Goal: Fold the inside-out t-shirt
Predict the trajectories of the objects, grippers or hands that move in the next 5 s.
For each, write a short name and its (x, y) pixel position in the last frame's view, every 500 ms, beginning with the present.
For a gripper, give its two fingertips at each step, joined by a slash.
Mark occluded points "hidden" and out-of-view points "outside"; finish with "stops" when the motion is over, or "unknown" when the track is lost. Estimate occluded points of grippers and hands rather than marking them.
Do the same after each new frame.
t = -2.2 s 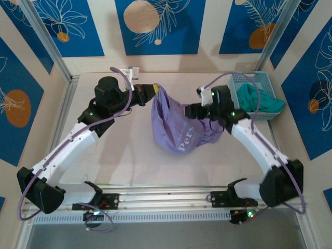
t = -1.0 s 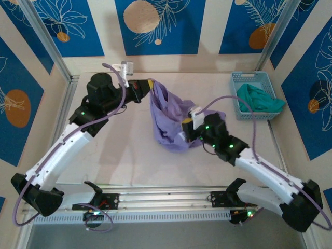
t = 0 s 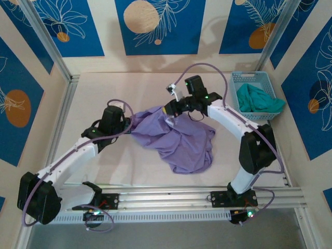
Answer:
robot's left gripper: (125, 121)/(127, 121) (137, 127)/(148, 129) (149, 121)/(155, 123) (153, 122)/(159, 125) (162, 125)/(162, 125) (158, 118)/(158, 118) (145, 115)/(145, 115) (146, 123)/(152, 126) (158, 127)/(160, 129) (155, 118)/(155, 118) (157, 120)/(157, 120)
robot's right gripper: (164, 109)/(164, 109) (157, 109)/(158, 109) (164, 102)/(168, 102) (177, 122)/(183, 121) (180, 123)/(186, 122) (173, 127)/(179, 125) (176, 114)/(176, 114) (170, 121)/(170, 121) (171, 121)/(171, 120) (177, 119)/(178, 118) (170, 128)/(174, 123)

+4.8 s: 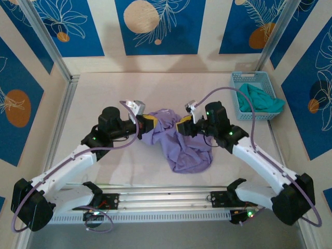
robot's left gripper: (157, 119)/(157, 119) (157, 120)/(157, 120) (147, 117)/(148, 117) (145, 123)/(153, 128) (164, 125)/(169, 130) (169, 127)/(169, 127) (168, 115)/(168, 115) (168, 115)/(168, 115) (156, 105)/(156, 105) (148, 112)/(155, 113) (156, 125)/(163, 127)
robot's right gripper: (176, 125)/(181, 121) (165, 128)/(168, 124) (171, 119)/(171, 119) (170, 117)/(171, 117) (171, 117)/(171, 117) (173, 117)/(173, 117) (180, 116)/(184, 113) (168, 132)/(173, 126) (173, 124)/(173, 123) stops

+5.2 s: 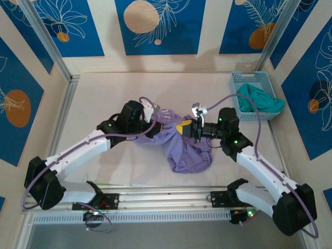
robot's left gripper: (161, 126)/(161, 126) (161, 124)/(161, 124) (161, 126)/(161, 126) (161, 127)/(161, 127) (155, 125)/(156, 126) (149, 124)/(157, 131) (155, 125)/(160, 131) (168, 128)/(168, 128) (171, 128)/(171, 128) (171, 127)/(171, 127) (169, 125)/(169, 125)
robot's right gripper: (177, 126)/(177, 126) (181, 130)/(183, 128) (181, 128)/(186, 122) (174, 123)/(176, 120) (172, 118)/(172, 118) (167, 119)/(167, 119) (169, 120)/(170, 120) (177, 110)/(178, 109) (180, 128)/(185, 124) (170, 134)/(176, 130) (176, 130)/(180, 127)

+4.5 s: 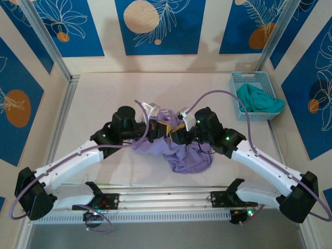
robot's left gripper: (170, 127)/(170, 127) (168, 125)/(168, 125) (165, 124)/(165, 124) (151, 121)/(151, 121) (158, 124)/(158, 124) (160, 125)/(160, 125) (161, 126)/(161, 126) (158, 125)/(158, 125) (150, 126)/(152, 127) (151, 131)/(151, 132) (159, 129)/(169, 140)
robot's right gripper: (170, 134)/(176, 130) (177, 129)/(181, 127) (183, 124)/(183, 124) (183, 121)/(183, 121) (179, 126)/(180, 126) (181, 127)/(186, 126) (179, 130)/(185, 129) (184, 128)/(184, 128) (181, 124)/(181, 124) (178, 128)/(178, 128) (178, 130)/(178, 130)

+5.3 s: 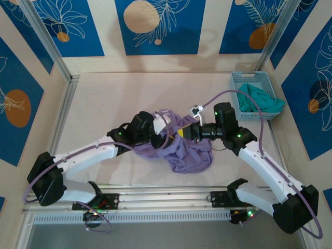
robot's left gripper: (164, 128)/(172, 138) (173, 133)/(173, 133) (177, 130)/(177, 130) (178, 129)/(178, 129) (177, 129)/(177, 129) (175, 128)/(175, 128) (175, 128)/(175, 128) (172, 127)/(172, 127) (171, 128)/(171, 128) (164, 126)/(165, 126) (165, 128)/(165, 128)
robot's right gripper: (178, 131)/(178, 131) (187, 128)/(188, 128) (192, 129)/(198, 127) (181, 142)/(185, 141) (182, 141)/(182, 141) (182, 141)/(185, 139) (177, 140)/(179, 139) (183, 139)/(183, 139) (181, 138)/(181, 137) (187, 143)/(187, 143) (190, 145)/(192, 144)

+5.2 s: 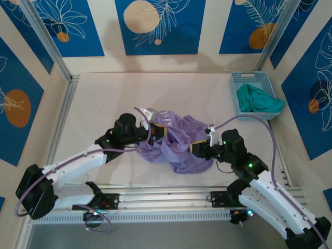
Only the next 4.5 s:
robot's left gripper: (167, 128)/(167, 128) (167, 129)/(167, 129) (165, 133)/(165, 133) (165, 140)/(166, 141) (153, 137)/(160, 142) (150, 143)/(155, 147) (156, 144)/(159, 147) (156, 142)/(156, 142) (154, 154)/(154, 154) (142, 152)/(146, 155)
robot's right gripper: (190, 145)/(194, 144) (183, 135)/(190, 133) (185, 131)/(185, 131) (182, 130)/(182, 129) (177, 132)/(177, 131) (175, 130)/(175, 130) (175, 129)/(175, 129) (181, 127)/(181, 127) (178, 129)/(179, 129) (167, 135)/(167, 135)

